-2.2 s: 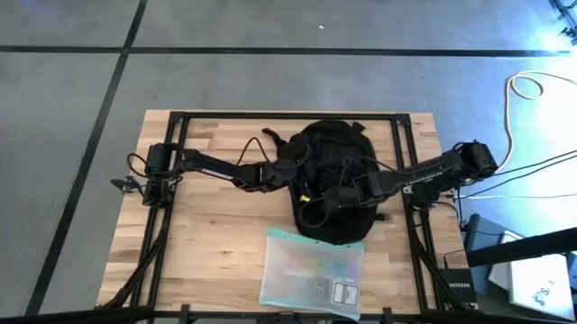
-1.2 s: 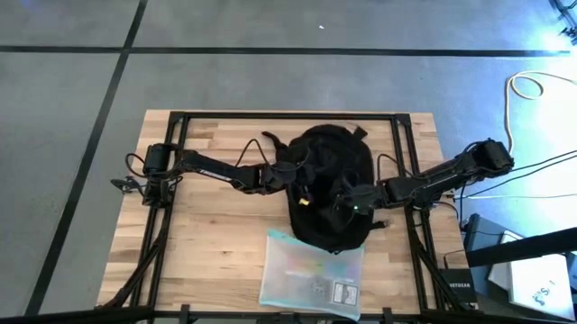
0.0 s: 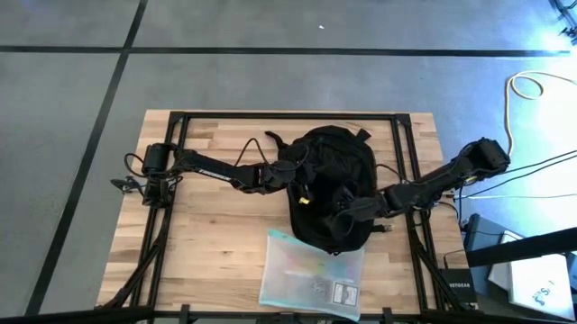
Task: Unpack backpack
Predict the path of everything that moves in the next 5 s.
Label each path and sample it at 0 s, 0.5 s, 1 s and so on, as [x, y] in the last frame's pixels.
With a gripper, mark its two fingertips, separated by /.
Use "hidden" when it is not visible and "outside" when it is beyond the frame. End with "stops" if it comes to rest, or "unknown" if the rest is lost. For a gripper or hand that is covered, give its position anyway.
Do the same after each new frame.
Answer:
robot's right gripper: [316, 220]/[320, 209] [310, 220]/[315, 209] [320, 193]/[329, 187] [322, 177]/[333, 170] [318, 201]/[326, 191] [326, 202]/[332, 191] [326, 209]/[331, 197] [327, 190]/[335, 179] [322, 176]/[334, 168] [316, 173]/[326, 165] [309, 181]/[311, 177]

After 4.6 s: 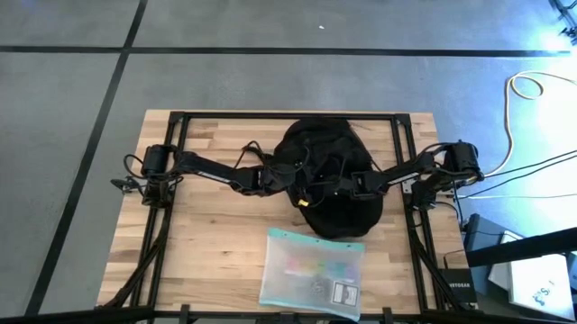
robot's left gripper: [322, 175]/[322, 175] [324, 176]/[324, 176] [325, 180]/[325, 180] [328, 181]/[329, 182] [330, 184]/[330, 184] [328, 180]/[330, 194] [301, 160]/[305, 187] [271, 130]/[282, 147] [274, 140]/[283, 153] [274, 138]/[283, 151] [278, 141]/[286, 154]
robot's right gripper: [316, 173]/[325, 164] [309, 180]/[309, 179] [314, 167]/[314, 167] [310, 171]/[310, 171] [313, 173]/[313, 173] stops

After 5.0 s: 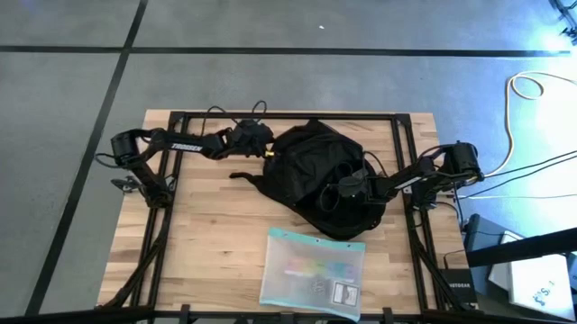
black backpack: [320, 178] [318, 177] [319, 178] [311, 170] [310, 152] [306, 146] [305, 147] [303, 150] stops
robot's left gripper: [278, 142]/[286, 155] [280, 143]/[287, 153] [284, 150]/[284, 150] [291, 125]/[291, 125] [294, 101]/[294, 102] [296, 97]/[296, 97] [294, 104]/[294, 104] stops
robot's right gripper: [313, 176]/[313, 176] [313, 176]/[313, 176] [313, 176]/[313, 176] [313, 176]/[313, 176] [314, 177]/[314, 177] [313, 177]/[313, 177] [312, 180]/[313, 178] [307, 195]/[316, 178] [305, 193]/[316, 176] [306, 185]/[317, 170] [307, 179]/[318, 163]

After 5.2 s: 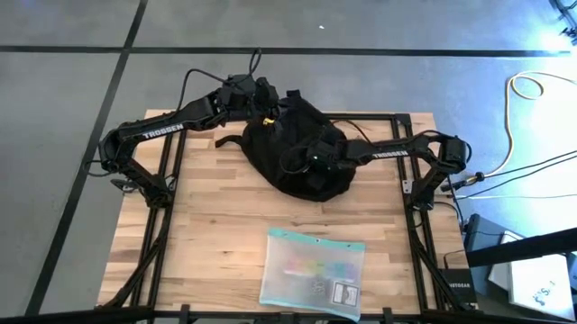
black power adapter with cable: [318, 175] [318, 174] [318, 173] [318, 172] [318, 171] [320, 173] [322, 175] [327, 178] [344, 186] [369, 202] [378, 196]
robot's right gripper: [311, 174]/[322, 157] [310, 177]/[321, 160] [311, 175]/[322, 158] [314, 170]/[324, 153] [312, 181]/[320, 164] [313, 181]/[319, 166] [314, 181]/[320, 166] [323, 179]/[327, 162] [344, 190]/[347, 171] [366, 208]/[371, 188] [377, 204]/[387, 188]

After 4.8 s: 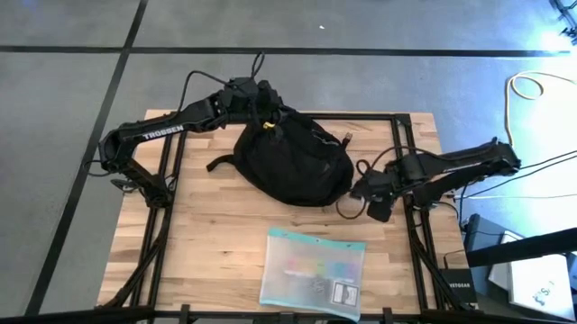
black power adapter with cable: [382, 205] [371, 182] [359, 161] [363, 150] [366, 144] [366, 144] [368, 144] stops
robot's left gripper: [295, 113]/[295, 113] [297, 115]/[297, 115] [297, 116]/[297, 116] [297, 118]/[297, 118] [296, 120]/[296, 120] [296, 120]/[296, 120] [296, 120]/[296, 120] [301, 136]/[301, 136] [289, 226]/[289, 226] [262, 262]/[262, 262] [250, 284]/[250, 284]
robot's right gripper: [374, 206]/[382, 188] [368, 184]/[384, 174] [365, 165]/[382, 161] [367, 153]/[384, 148] [368, 145]/[384, 139] [367, 146]/[383, 140] [363, 147]/[382, 141] [347, 132]/[365, 126] [324, 197]/[333, 180] [319, 265]/[320, 242] [306, 273]/[307, 250]

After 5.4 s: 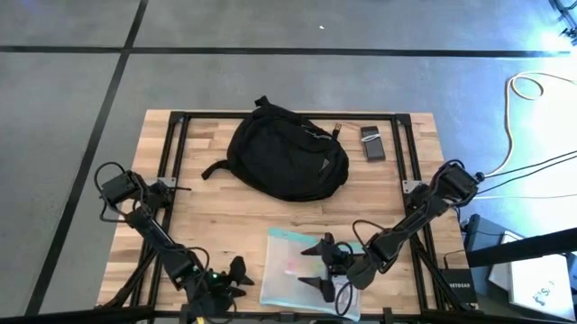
clear pouch with teal zipper: [312, 274] [312, 274] [312, 273] [313, 272] [315, 271] [316, 270] [319, 269] [324, 265] [330, 261] [329, 259] [328, 257]
robot's left gripper: [253, 285]/[246, 294] [259, 297]/[253, 302] [259, 303]/[252, 308] [263, 302]/[253, 309] [271, 291]/[262, 297] [275, 284]/[267, 293] [275, 284]/[272, 287] [277, 276]/[277, 276] [287, 259]/[287, 259] stops
robot's right gripper: [298, 278]/[301, 255] [290, 279]/[294, 255] [289, 271]/[295, 248] [288, 267]/[296, 245] [288, 265]/[296, 244] [288, 264]/[296, 244] [288, 265]/[296, 244] [288, 265]/[296, 245] [269, 298]/[275, 274] [277, 311]/[287, 291] [274, 284]/[287, 268]

